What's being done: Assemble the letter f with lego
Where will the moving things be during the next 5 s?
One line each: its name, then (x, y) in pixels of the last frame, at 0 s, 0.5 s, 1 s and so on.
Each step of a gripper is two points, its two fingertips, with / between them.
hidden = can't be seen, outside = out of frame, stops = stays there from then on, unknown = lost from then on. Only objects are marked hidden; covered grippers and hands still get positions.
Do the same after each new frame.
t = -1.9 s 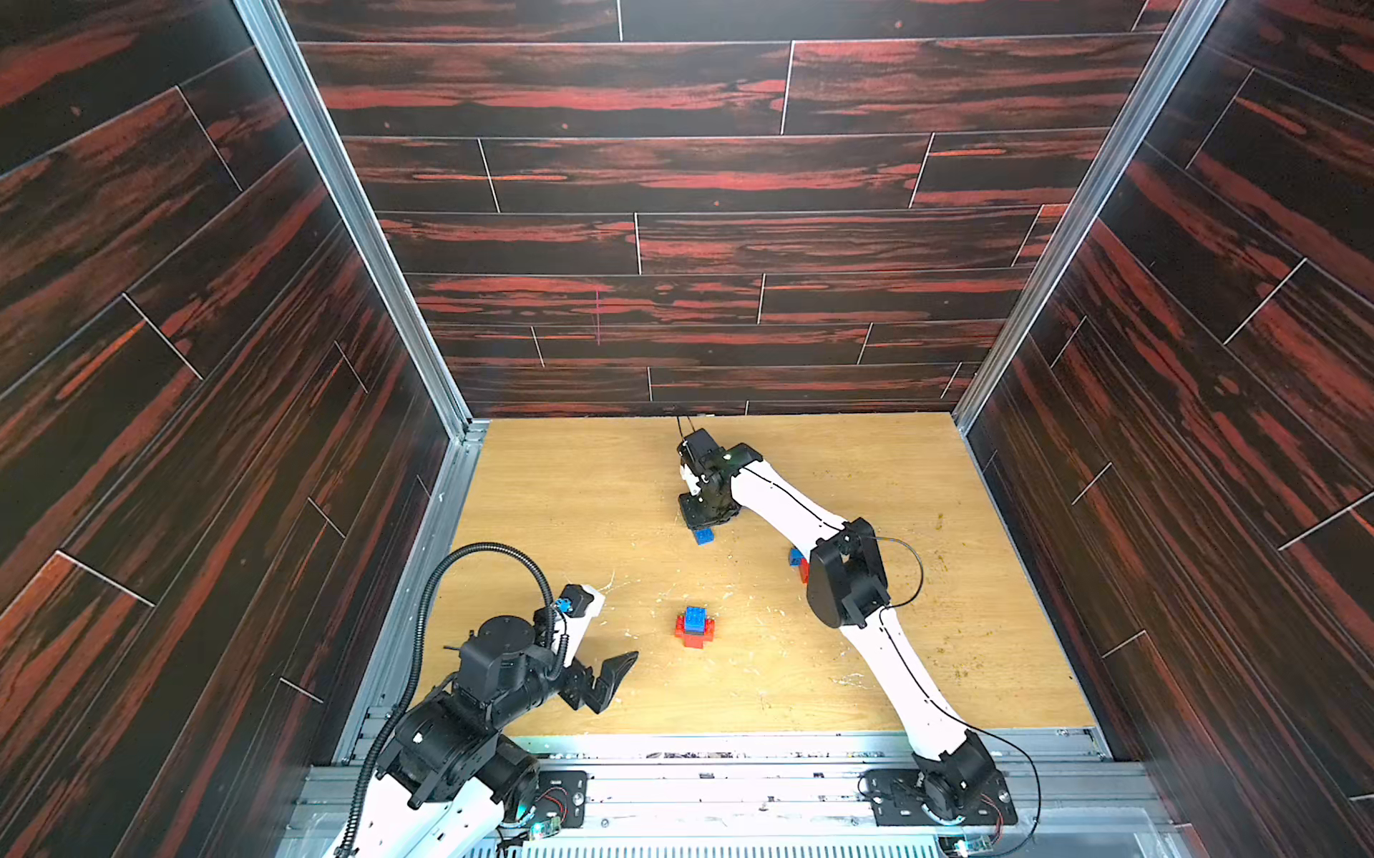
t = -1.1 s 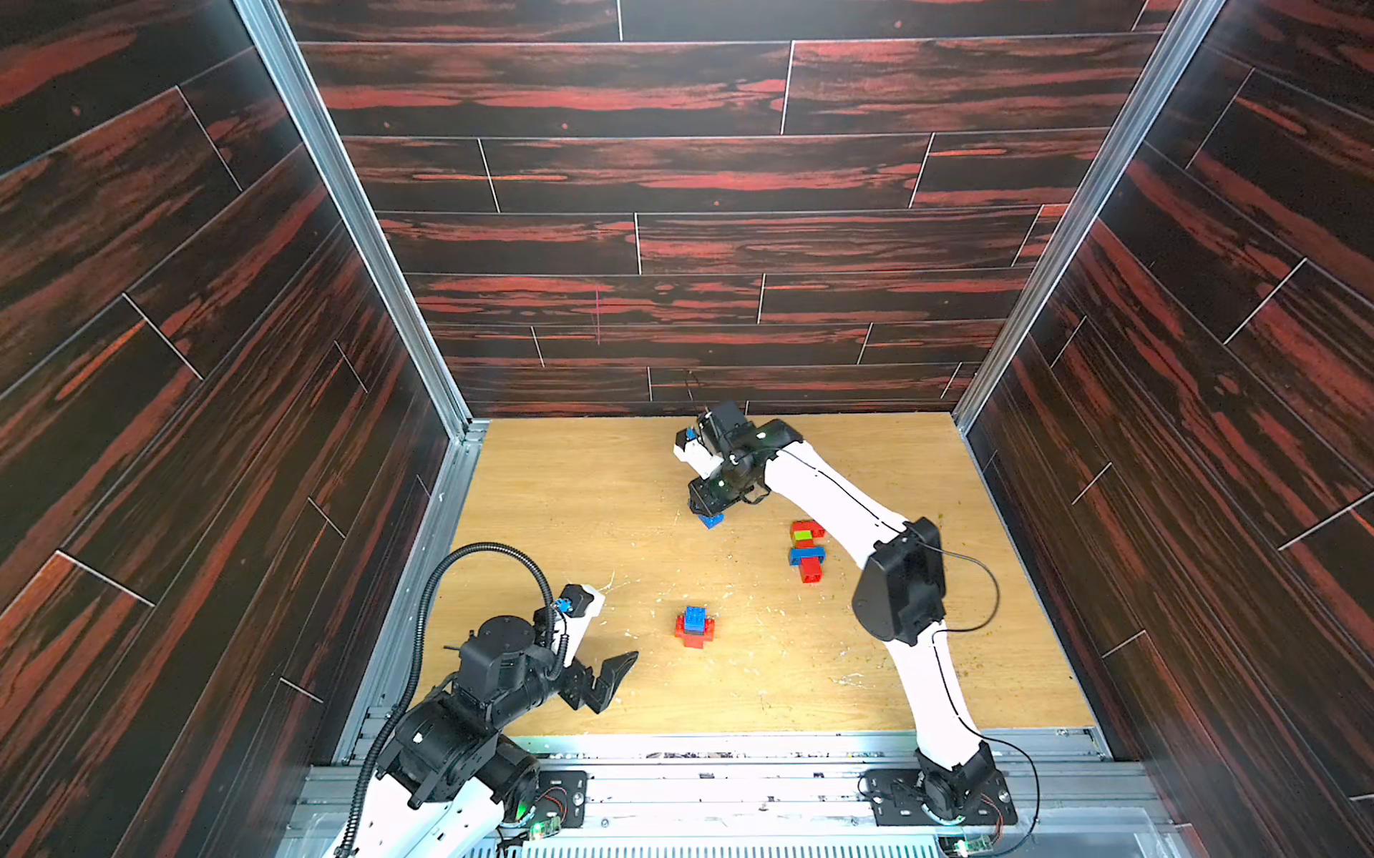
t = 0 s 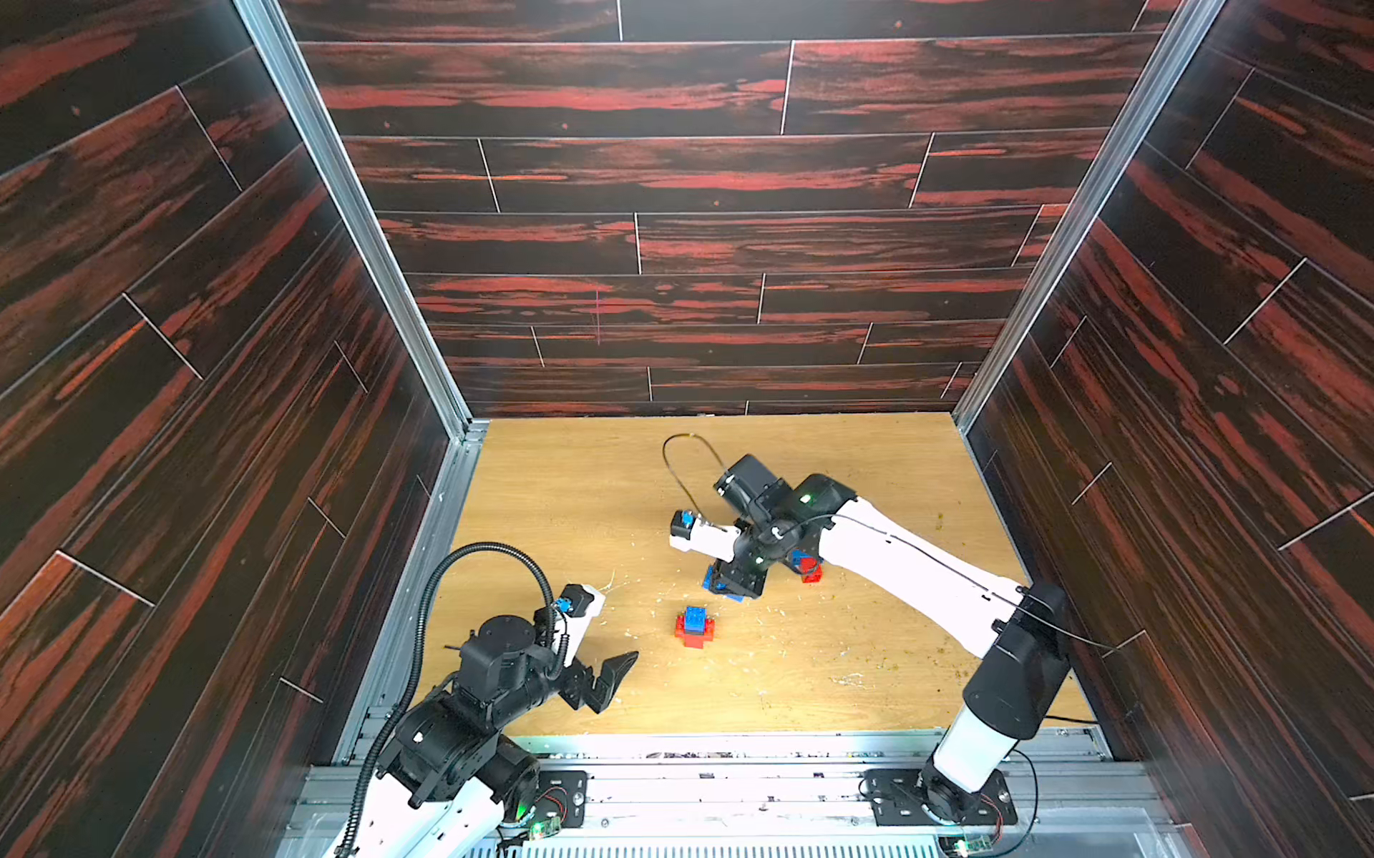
long blue lego brick: (724, 586) (715, 603) (712, 608) stops
robot's right gripper: (713, 590)/(719, 573) (705, 607)/(709, 589) (701, 613)/(705, 595) (699, 623)/(701, 605) stops

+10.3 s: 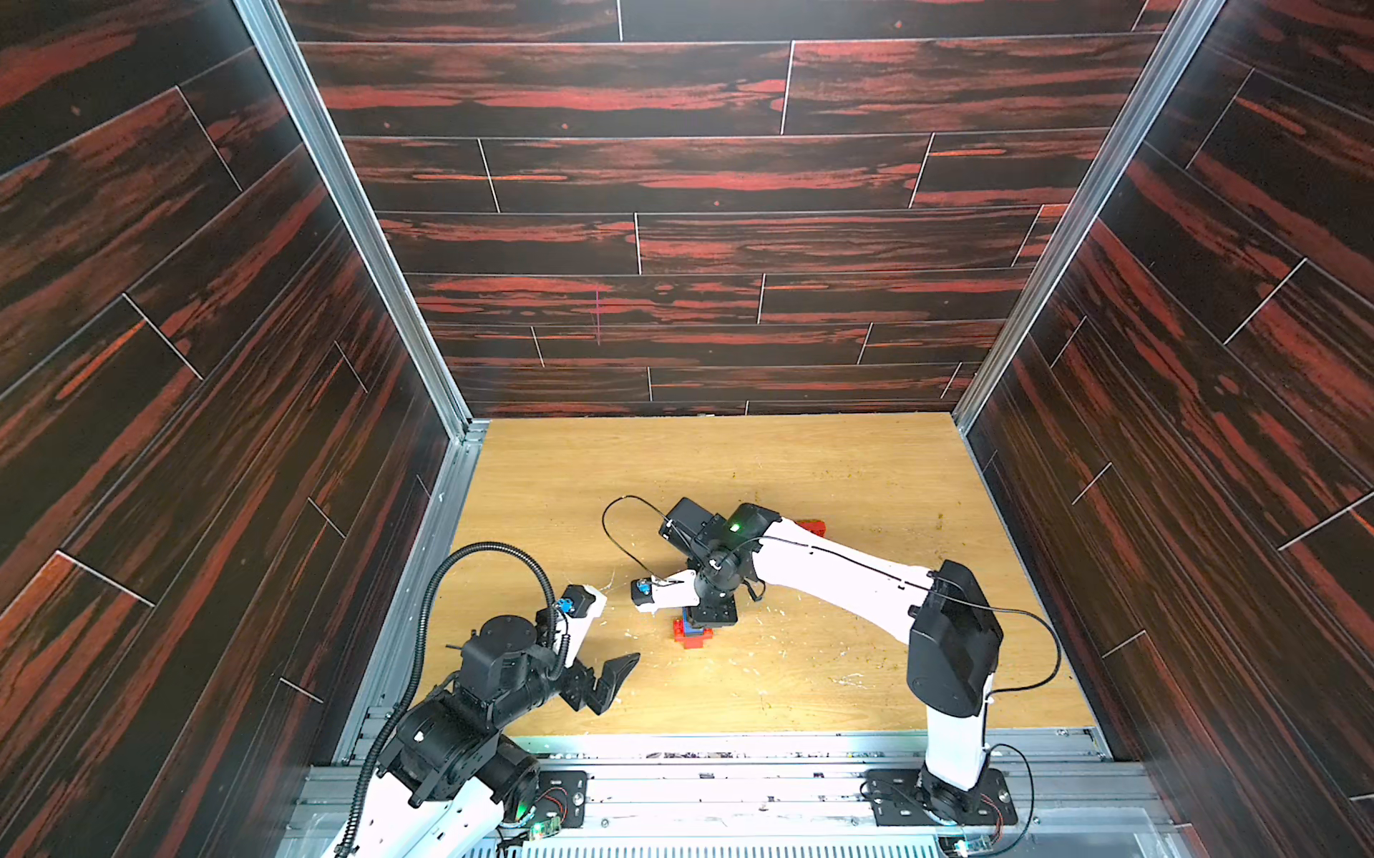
long blue lego brick: (700, 616) (701, 614) (703, 611) (704, 611) (704, 611) (704, 611) (704, 611) (704, 610) (704, 607) (724, 580) (747, 576)
red, black and blue lego stack: (693, 628) (693, 628) (693, 628) (693, 628) (693, 628) (693, 628) (693, 628) (694, 628) (695, 627) (716, 602) (733, 599)
robot's left gripper: (592, 618)/(638, 657) (592, 618)/(638, 657) (593, 618)/(638, 657) (614, 606)/(656, 646) (651, 596)/(679, 632) (673, 610)/(694, 648) (681, 610)/(700, 646) (688, 608)/(704, 638) (691, 613)/(701, 633) (710, 590)/(718, 607) (738, 552)/(748, 566)
robot's right gripper: (696, 627)/(694, 608) (700, 648)/(696, 600) (694, 626)/(696, 571) (723, 611)/(736, 553) (751, 622)/(769, 567) (763, 622)/(783, 568) (766, 619)/(786, 566) (769, 615)/(790, 562) stops

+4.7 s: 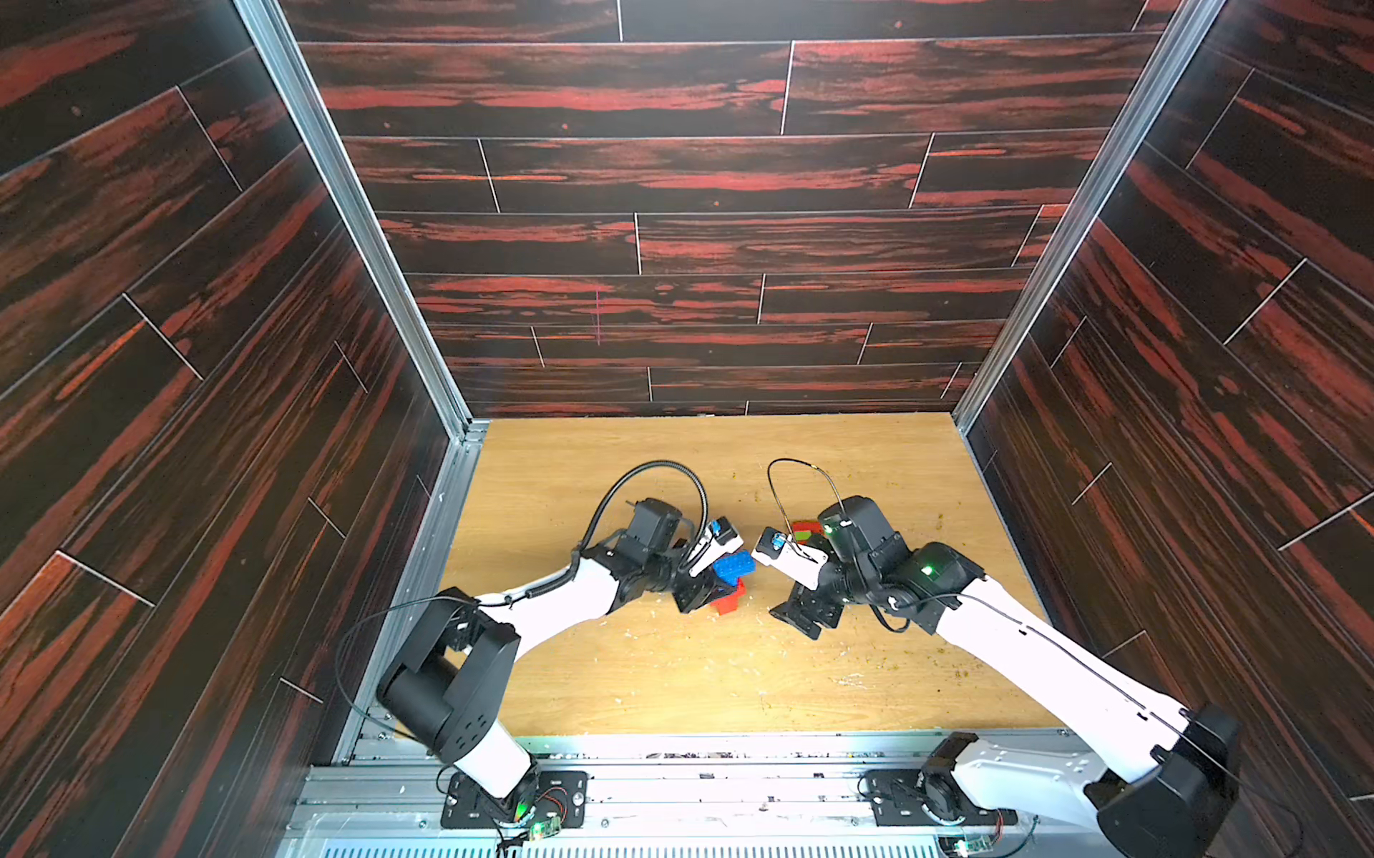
long blue lego brick: (734, 566) (756, 582) (769, 592) (769, 592) (769, 592) (769, 592) hidden hidden hidden (730, 588) hidden
red, black and blue lego stack: (726, 590) (738, 605) (745, 613) stops
robot's left gripper: (723, 573)/(731, 589) (740, 554)/(750, 566) (723, 573)/(732, 584) (706, 602)/(706, 603) (742, 615)/(743, 616) (768, 621)/(769, 623) (784, 616)/(785, 617) (780, 614)/(781, 615) (781, 600)/(782, 601) (763, 581)/(763, 582) (764, 551)/(765, 553)
robot's right gripper: (772, 613)/(794, 562) (780, 613)/(803, 561) (782, 612)/(808, 562) (780, 618)/(810, 574) (805, 615)/(845, 580) stops

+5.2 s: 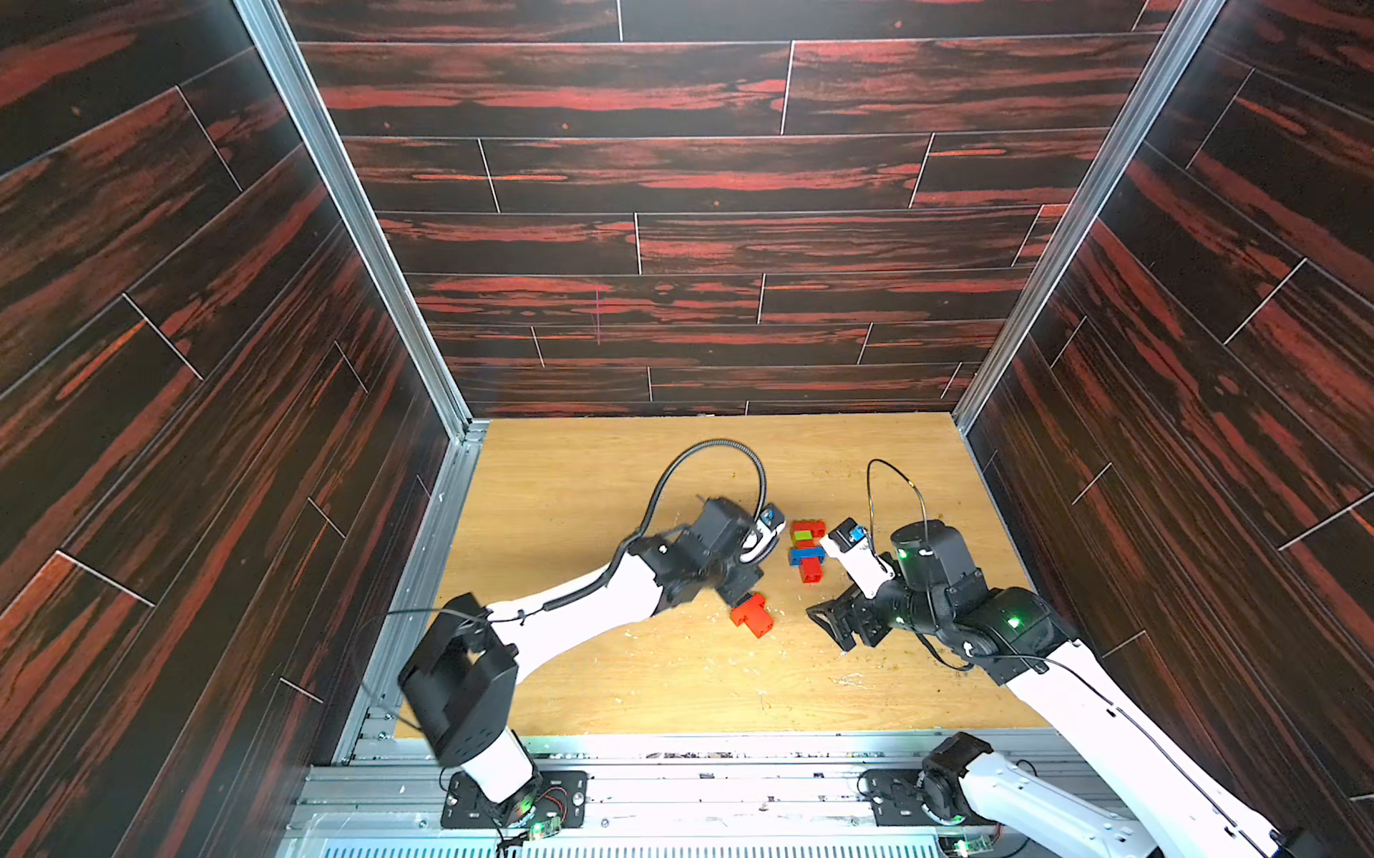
robot's left gripper: (749, 560)/(750, 561) (725, 605)/(727, 606) (722, 611)/(723, 612) (720, 600)/(721, 601) (729, 594)/(730, 595) (726, 589)/(727, 591) (731, 584)/(732, 585) (716, 587)/(717, 588) (718, 608)/(719, 609) (740, 648)/(741, 649) (747, 663)/(748, 665)

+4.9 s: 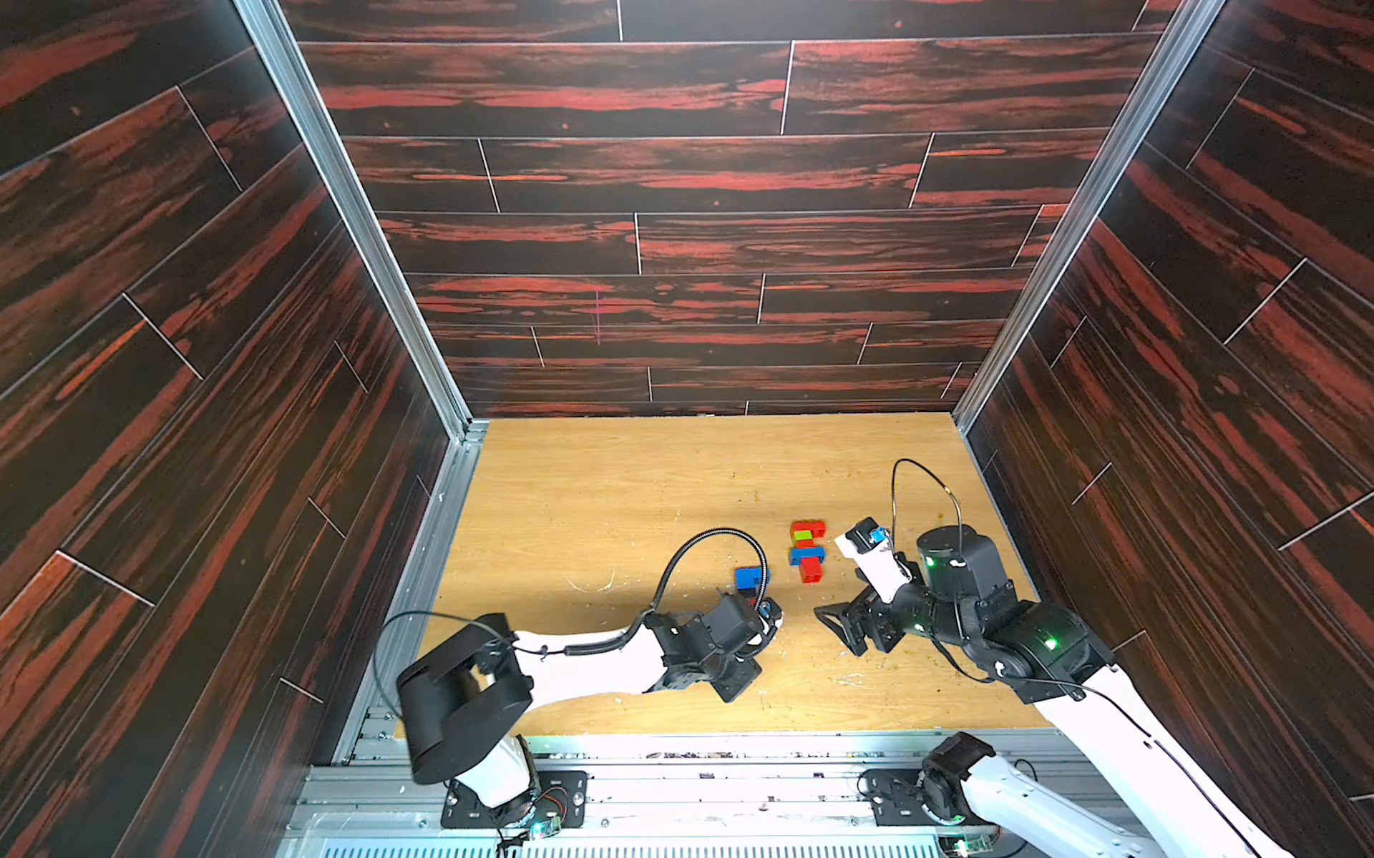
long blue lego brick: (751, 577) (751, 577) (751, 575) (754, 562) hidden hidden hidden hidden hidden hidden (756, 530)
robot's left gripper: (746, 662)/(747, 664) (756, 653)/(757, 655) (749, 640)/(750, 641) (745, 620)/(746, 621) (749, 607)/(750, 608) (745, 598)/(746, 599) (750, 586)/(751, 587) (755, 582)/(755, 583) (755, 582)/(756, 583) (755, 583)/(755, 584) (696, 560)/(721, 583)
robot's right gripper: (816, 612)/(856, 575) (817, 612)/(858, 575) (819, 614)/(859, 576) (820, 615)/(859, 576) (820, 615)/(860, 576) (817, 614)/(857, 576) (813, 609)/(853, 572) (811, 606)/(852, 569) (811, 604)/(852, 569) (811, 604)/(852, 569) (798, 590)/(838, 557)

